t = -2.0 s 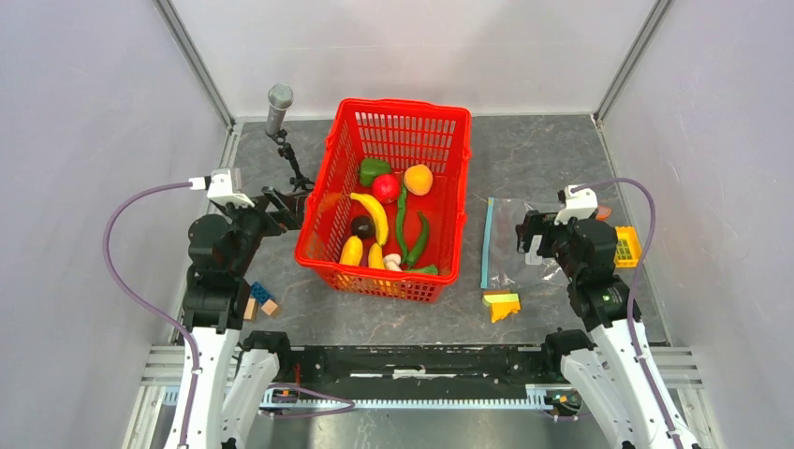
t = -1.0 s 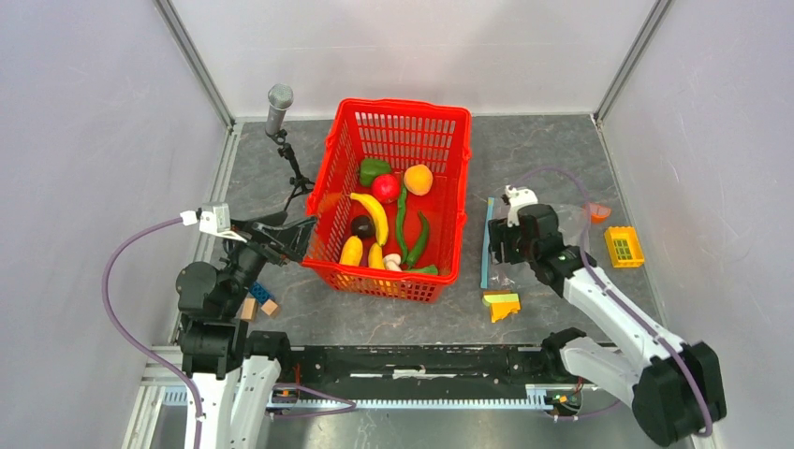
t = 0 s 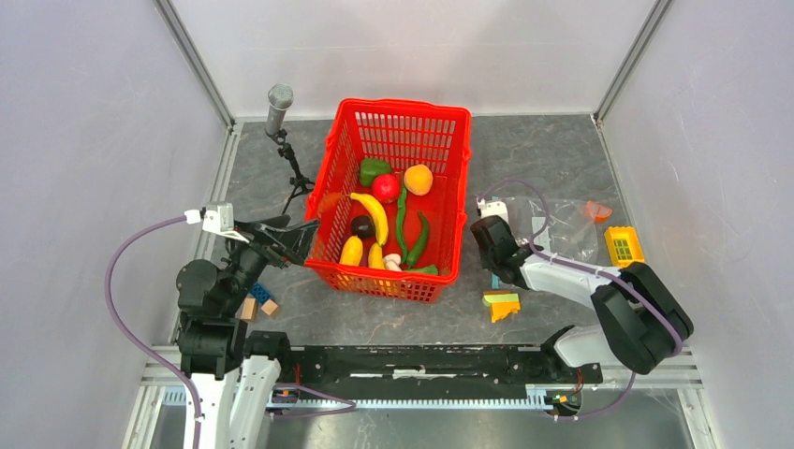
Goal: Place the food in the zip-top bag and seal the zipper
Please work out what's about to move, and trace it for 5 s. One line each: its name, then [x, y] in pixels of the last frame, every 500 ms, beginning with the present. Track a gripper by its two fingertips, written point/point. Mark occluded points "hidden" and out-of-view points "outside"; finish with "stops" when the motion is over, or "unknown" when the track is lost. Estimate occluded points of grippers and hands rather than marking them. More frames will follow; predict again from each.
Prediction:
clear zip-top bag with blue zipper: [542, 243] [542, 242] [543, 239] [543, 236] [545, 235] [546, 235] [546, 235] [546, 236] [547, 236] [556, 232] [562, 228]
robot's left gripper: [289, 214]/[316, 218] [292, 216]/[318, 220] [297, 217]/[323, 223] [303, 219]/[328, 226] [307, 220]/[331, 228] stops
robot's right gripper: [494, 253]/[494, 253] [488, 247]/[507, 244] [495, 241]/[497, 241] [495, 238]/[497, 238] [521, 242]/[556, 246] [538, 248]/[542, 249] [529, 247]/[538, 248] [496, 240]/[518, 236] [496, 249]/[515, 245] [508, 248]/[511, 247] [519, 246]/[519, 246]

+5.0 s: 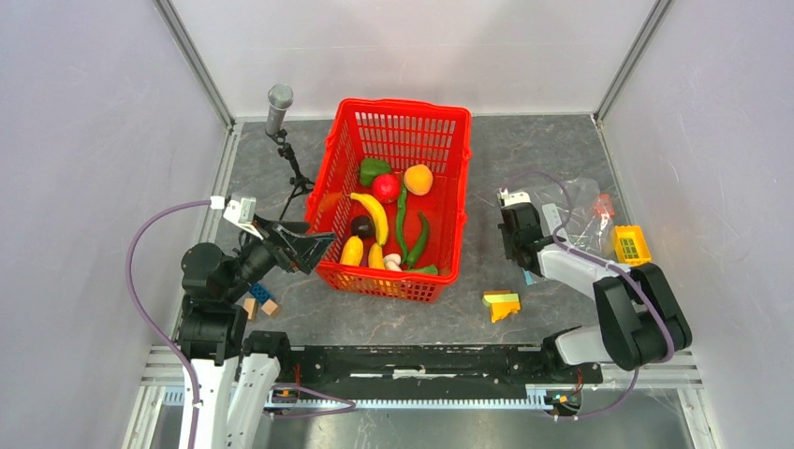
clear zip-top bag with blue zipper: [562, 228] [554, 222] [543, 213] [542, 214] [542, 213] [543, 214] [543, 215] [544, 218] [546, 227] [545, 239] [542, 245]
robot's left gripper: [310, 222]/[333, 231] [308, 200]/[331, 218] [322, 186]/[343, 205] [419, 196]/[449, 217] [484, 205]/[514, 223] [498, 196]/[523, 209] [502, 189]/[521, 198] [499, 188]/[517, 196] [500, 192]/[513, 198] [498, 193]/[521, 202] [489, 211]/[515, 222]
robot's right gripper: [518, 246]/[518, 246] [511, 227]/[511, 227] [510, 229]/[510, 229] [512, 227]/[512, 227] [515, 226]/[515, 226] [517, 228]/[517, 228] [518, 230]/[518, 230] [518, 231]/[518, 231] [518, 231]/[518, 231] [518, 236]/[518, 236] [513, 251]/[513, 251]

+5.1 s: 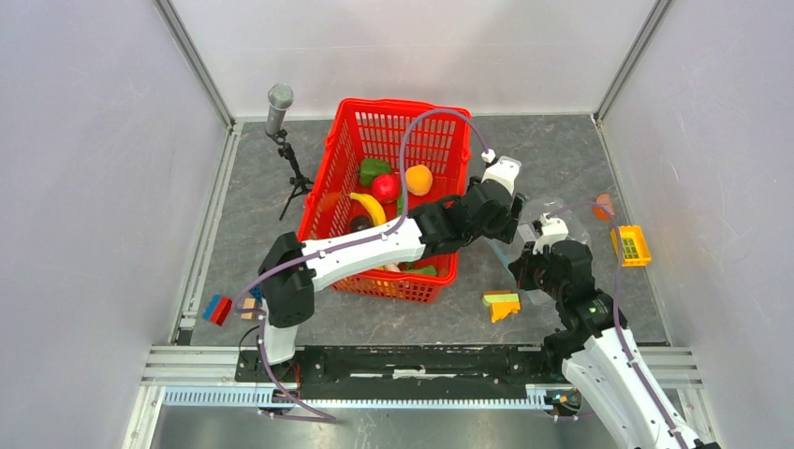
clear zip-top bag with blue zipper: [541, 247] [538, 251] [535, 256] [534, 259] [541, 257] [553, 251] [552, 249] [552, 242] [550, 233] stops
yellow banana: [373, 216] [372, 215] [370, 214] [368, 213] [368, 213] [366, 213] [359, 212] stops
red plastic basket: [386, 200] [384, 200] [383, 201] [382, 201] [382, 201] [380, 200] [370, 198] stops
robot's left gripper: [488, 210]/[514, 221] [487, 204]/[515, 214] [484, 204]/[512, 215] [478, 197]/[506, 206] [471, 197]/[499, 207] [464, 193]/[489, 201] [445, 180]/[472, 189] [470, 204]/[493, 216] [482, 218]/[505, 226] [491, 217]/[515, 223] [492, 205]/[514, 209]
robot's right gripper: [510, 265]/[510, 265] [500, 288]/[511, 287] [491, 285]/[509, 281] [495, 282]/[506, 279] [506, 273]/[506, 273] [513, 265]/[513, 265] [511, 262]/[511, 262] [515, 249]/[515, 249] stops

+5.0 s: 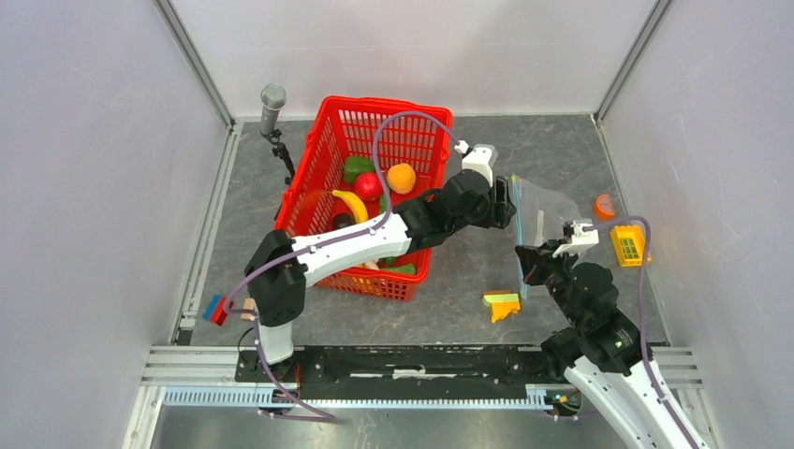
clear zip-top bag with blue zipper: [547, 232] [547, 237] [546, 240] [545, 244] [539, 252] [527, 264] [525, 263] [526, 264] [526, 260] [525, 255] [525, 252]
robot's left gripper: [492, 205]/[514, 209] [492, 209]/[512, 213] [496, 209]/[517, 213] [501, 218]/[517, 221] [515, 224]/[515, 224] [501, 234]/[501, 234] [505, 234]/[505, 234] [502, 236]/[502, 236] [504, 233]/[504, 233] [506, 228]/[506, 228] [487, 222]/[487, 222]

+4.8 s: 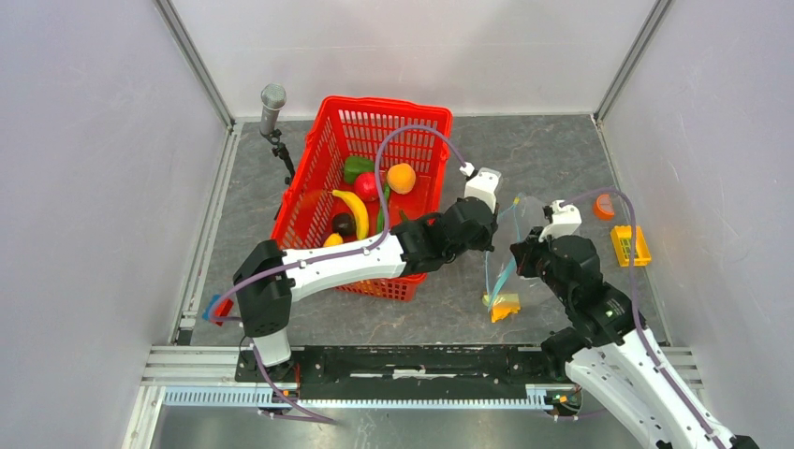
clear zip-top bag with blue zipper: [525, 254] [525, 248] [525, 248] [528, 238] [524, 227] [518, 219] [513, 213] [528, 209] [525, 219] [514, 210] [511, 210]
robot's left gripper: [495, 225]/[495, 225] [483, 215]/[483, 215] [472, 210]/[493, 219] [476, 213]/[506, 229] [487, 233]/[501, 240] [497, 235]/[497, 235] [501, 228]/[501, 228] [483, 221]/[483, 221] [482, 227]/[508, 237] [479, 203]/[510, 216] [383, 176]/[419, 183]
robot's right gripper: [513, 245]/[513, 245] [533, 246]/[533, 246] [528, 243]/[528, 243] [518, 232]/[518, 232] [519, 223]/[519, 223] [519, 230]/[525, 229] [514, 236]/[514, 236] [554, 237]/[554, 237] [537, 233]/[537, 233] [525, 223]/[525, 223] [517, 230]/[517, 230]

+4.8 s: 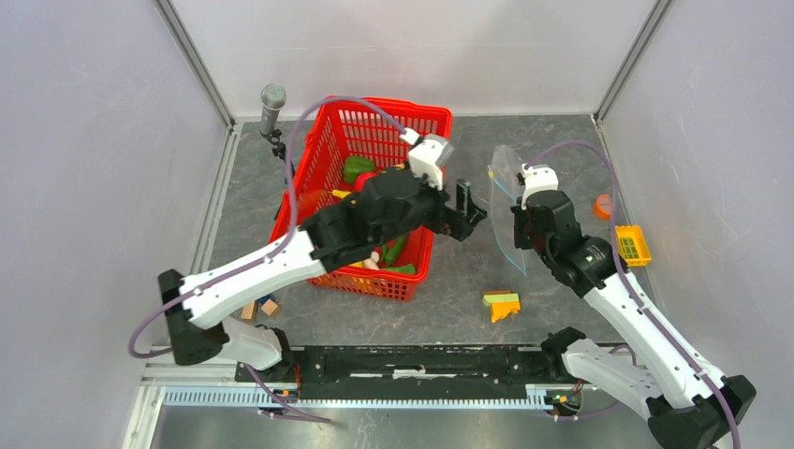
clear zip-top bag with blue zipper: [511, 208] [511, 212] [510, 215] [507, 217] [509, 216] [512, 213] [511, 214] [506, 215] [501, 218] [493, 222] [492, 220]
yellow banana: [356, 212] [356, 212] [356, 212] [359, 213] [372, 207] [408, 203] [452, 250] [480, 272] [480, 252] [483, 234] [485, 231]
robot's left gripper: [450, 195]/[483, 210] [354, 187]/[388, 187] [354, 209]/[381, 208] [361, 221]/[373, 220] [369, 205]/[378, 204] [410, 216]/[416, 220] [449, 286]/[452, 295] [469, 278]/[472, 288] [471, 257]/[476, 267] [476, 239]/[483, 247] [464, 222]/[489, 246]
robot's right gripper: [520, 223]/[520, 223] [516, 231]/[516, 231] [516, 232]/[516, 232] [515, 235]/[515, 235] [514, 233]/[514, 233] [513, 230]/[513, 230] [511, 228]/[511, 228] [507, 234]/[507, 234] [510, 239]/[510, 239] [502, 241]/[502, 241] [493, 236]/[493, 236]

